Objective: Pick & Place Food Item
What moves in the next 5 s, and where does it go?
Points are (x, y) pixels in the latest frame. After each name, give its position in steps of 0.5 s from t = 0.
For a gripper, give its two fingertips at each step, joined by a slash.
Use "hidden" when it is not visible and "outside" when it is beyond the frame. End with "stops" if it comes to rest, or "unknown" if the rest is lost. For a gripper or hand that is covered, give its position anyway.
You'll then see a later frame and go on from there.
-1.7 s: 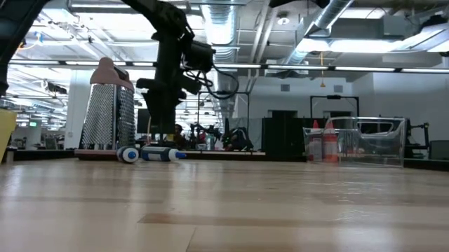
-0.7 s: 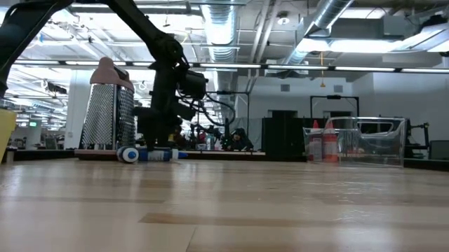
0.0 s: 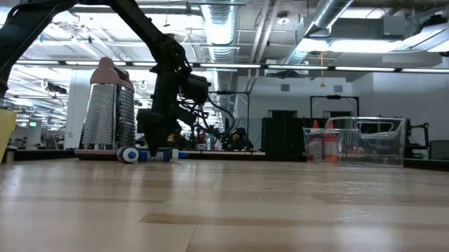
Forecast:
blue squeeze bottle: (161, 155) (174, 97) (187, 40) (194, 5) (193, 3) (193, 2) (194, 1) (194, 1) (195, 1) (208, 8) (280, 39)
robot's left gripper: (158, 154)/(154, 154) (167, 145)/(164, 144) (188, 56)/(184, 53) outside outside outside outside outside outside outside outside
robot's right gripper: outside outside outside outside outside outside outside outside outside outside (282, 26)/(288, 30)

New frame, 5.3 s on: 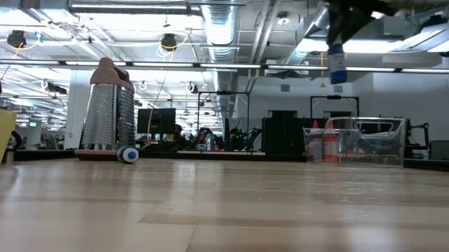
blue squeeze bottle: (337, 61) (356, 99) (348, 124) (332, 137) (325, 142) (323, 143) (323, 143) (322, 143) stops
robot's left gripper: outside outside outside outside outside outside outside outside outside outside (121, 98)/(100, 99)
robot's right gripper: (329, 45)/(336, 46) (351, 82)/(359, 83) (343, 107)/(351, 108) (324, 123)/(331, 124) (319, 128)/(326, 129) (319, 127)/(326, 128) (319, 129)/(326, 130) (316, 132)/(323, 132) (310, 125)/(326, 126) (304, 86)/(317, 92) (307, 25)/(316, 40)

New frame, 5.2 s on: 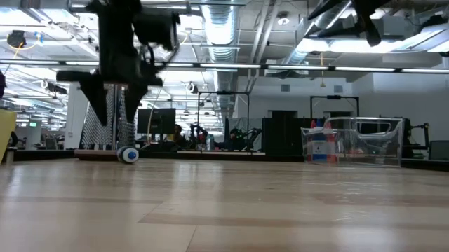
dark blue squeeze bottle: (128, 155) (128, 155) (127, 155) (194, 89) (226, 30) (238, 6) (237, 6) (236, 5) (251, 13) (326, 58) (365, 97)
robot's left gripper: (130, 122)/(108, 124) (137, 147)/(117, 151) (135, 159)/(121, 161) (200, 94)/(195, 90) outside outside outside outside outside outside outside
robot's right gripper: (308, 20)/(317, 35) (314, 7)/(322, 25) outside/(327, 18) outside/(323, 15) outside outside outside outside outside (324, 49)/(331, 52) (364, 85)/(374, 88)

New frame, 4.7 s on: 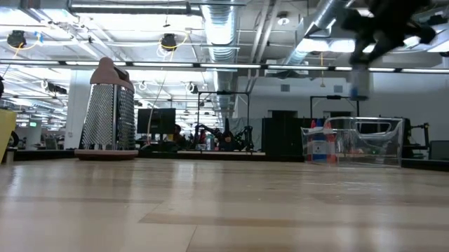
dark blue squeeze bottle: (360, 79) (363, 105) (345, 115) (340, 127) (340, 137) (340, 141) (340, 143) stops
robot's right gripper: (350, 60)/(359, 62) (360, 89)/(369, 91) (337, 97)/(345, 97) (332, 111)/(339, 111) (332, 117)/(340, 118) (334, 125)/(342, 125) (333, 129)/(341, 130) (331, 132)/(338, 132) (328, 131)/(343, 132) (326, 119)/(341, 121) (315, 72)/(324, 80)

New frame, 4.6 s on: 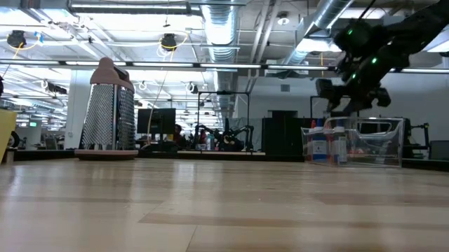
robot's right gripper: (327, 112)/(341, 114) (311, 59)/(317, 70) (315, 15)/(314, 34) outside outside outside outside outside outside outside outside

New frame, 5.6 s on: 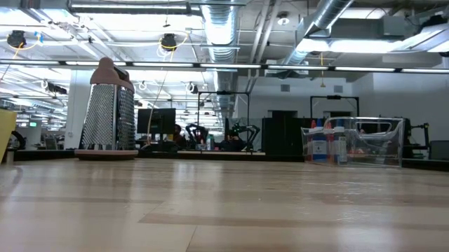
blue squeeze bottle: hidden hidden (314, 59) (325, 80) (340, 102) (342, 128) (336, 143) stops
robot's left gripper: outside outside outside outside outside outside outside outside outside outside (139, 20)/(137, 14)
robot's right gripper: outside outside (308, 41)/(316, 44) (323, 67)/(329, 69) (334, 90)/(339, 91) (339, 116)/(345, 116) (331, 131)/(336, 131) (328, 132)/(335, 132) (315, 121)/(324, 122) (282, 49)/(287, 58) outside

